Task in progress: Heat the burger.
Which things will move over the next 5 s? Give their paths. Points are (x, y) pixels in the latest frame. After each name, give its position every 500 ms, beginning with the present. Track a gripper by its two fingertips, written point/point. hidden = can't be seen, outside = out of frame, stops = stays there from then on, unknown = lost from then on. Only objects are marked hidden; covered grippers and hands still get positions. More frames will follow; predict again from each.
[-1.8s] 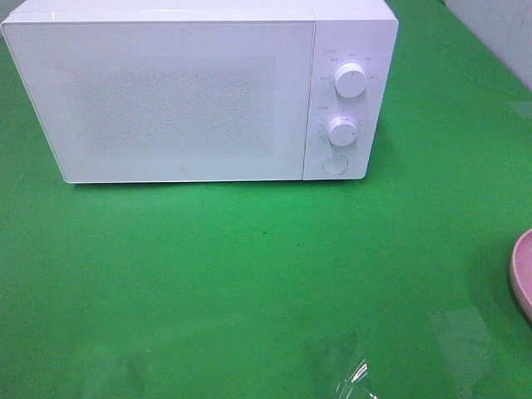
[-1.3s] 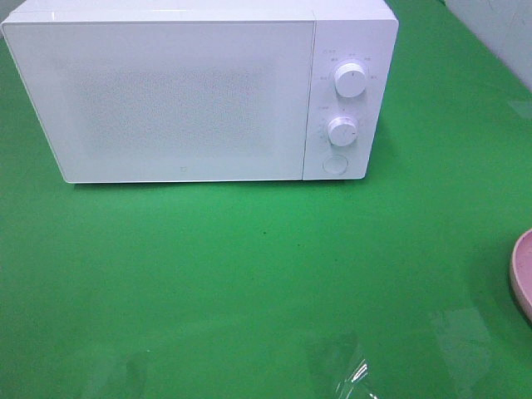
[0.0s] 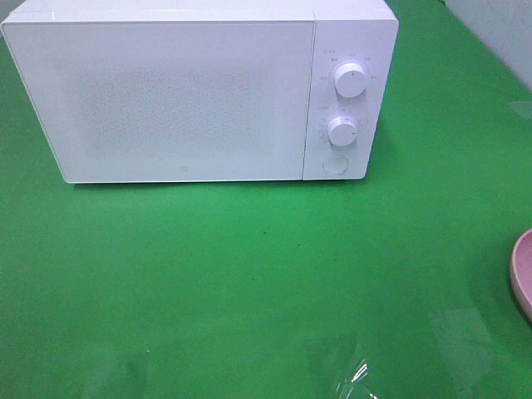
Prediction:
black robot gripper: outside outside outside outside (428, 142)/(512, 150) (372, 161)/(450, 168) (359, 162)/(426, 176) (369, 160)/(400, 188) (373, 160)/(382, 189) (369, 163)/(374, 184) (364, 167)/(366, 180)

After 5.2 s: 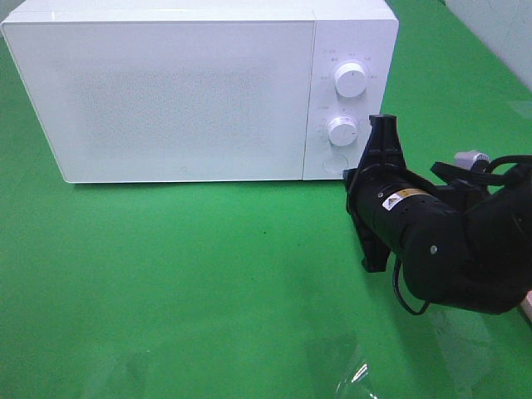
white microwave door: (166, 101) (166, 101) (166, 101) (166, 101) (166, 101) (166, 101) (166, 101) (163, 110) (144, 147) (122, 159) (100, 171)
black robot gripper: (362, 168)/(362, 178) (356, 167)/(356, 175) (349, 165)/(349, 172) (342, 164)/(342, 170) (341, 163)/(341, 169) (340, 162)/(340, 168) (337, 162)/(337, 167) (335, 162)/(335, 167) (337, 162)/(337, 167) (349, 164)/(349, 169) (360, 165)/(360, 171)

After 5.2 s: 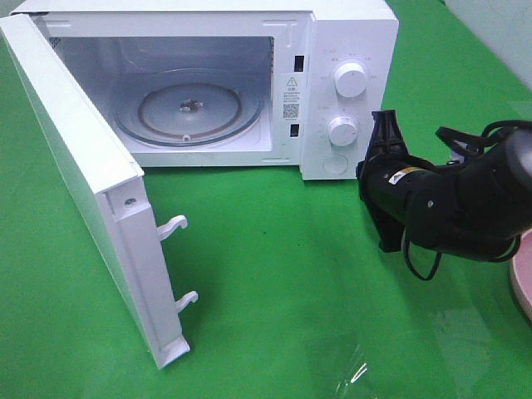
black robot gripper: (365, 165)/(365, 172) (351, 162)/(354, 169) (348, 211)/(353, 216) (378, 253)/(400, 251) (399, 257)/(469, 236) (486, 256)/(530, 254) (506, 272)/(530, 273) (489, 290)/(530, 284) (502, 301)/(530, 290) (513, 310)/(530, 295) outside

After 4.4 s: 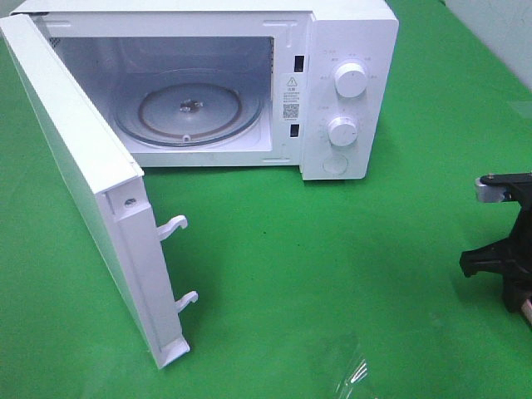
pink plate: (530, 281) hidden hidden hidden hidden hidden (530, 220) (527, 216) (473, 216) (418, 207) (382, 199)
burger: hidden hidden hidden hidden hidden hidden hidden (527, 188) (469, 183) (406, 170) (361, 160)
black robot gripper: (513, 310)/(530, 295) outside outside outside outside outside outside (530, 287)/(530, 270) (491, 286)/(495, 268) (450, 277)/(454, 258) (423, 265)/(424, 246)

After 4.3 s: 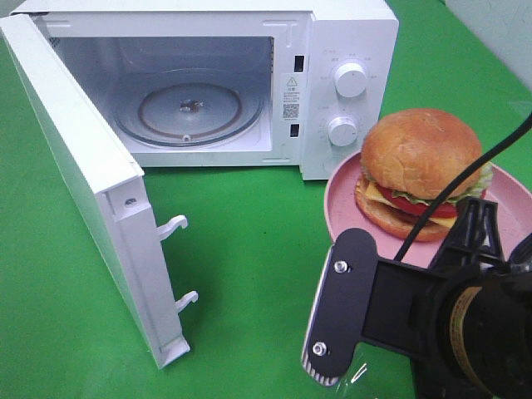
pink plate: (430, 210) (394, 202) (358, 193) (331, 185) (327, 178) (316, 192) (303, 209) (302, 216) (297, 216) (288, 220) (293, 215)
burger: (421, 174) (376, 163) (332, 153) (298, 145) (291, 142) (278, 157) (264, 175) (265, 180) (259, 182) (252, 184) (256, 178)
black robot gripper: (459, 281)/(464, 262) (432, 269)/(434, 250) (405, 257)/(404, 239) (385, 245)/(382, 228) (384, 234)/(379, 217) (380, 242)/(374, 225) (375, 252)/(369, 236) (378, 255)/(371, 239) (375, 254)/(368, 238) (368, 258)/(361, 241) (373, 251)/(367, 234)

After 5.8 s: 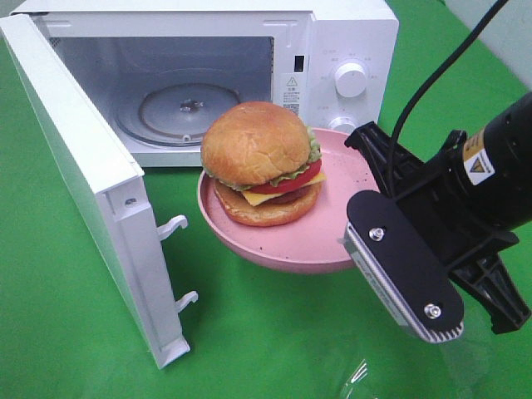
pink plate: (299, 199) (283, 184) (259, 180) (239, 171) (222, 162) (215, 156) (210, 148) (197, 138) (192, 127) (197, 118) (199, 115)
burger: (262, 163) (250, 149) (231, 148) (212, 140) (197, 131) (191, 127) (186, 118) (173, 111) (169, 99) (173, 90) (178, 89)
black robot gripper: (382, 230)/(375, 214) (359, 213)/(353, 197) (321, 210)/(316, 196) (295, 201)/(290, 188) (272, 192)/(268, 180) (261, 187)/(257, 175) (252, 179)/(248, 166) (233, 169)/(230, 158) (222, 157)/(219, 146) (217, 150)/(215, 139) (214, 147)/(212, 136)

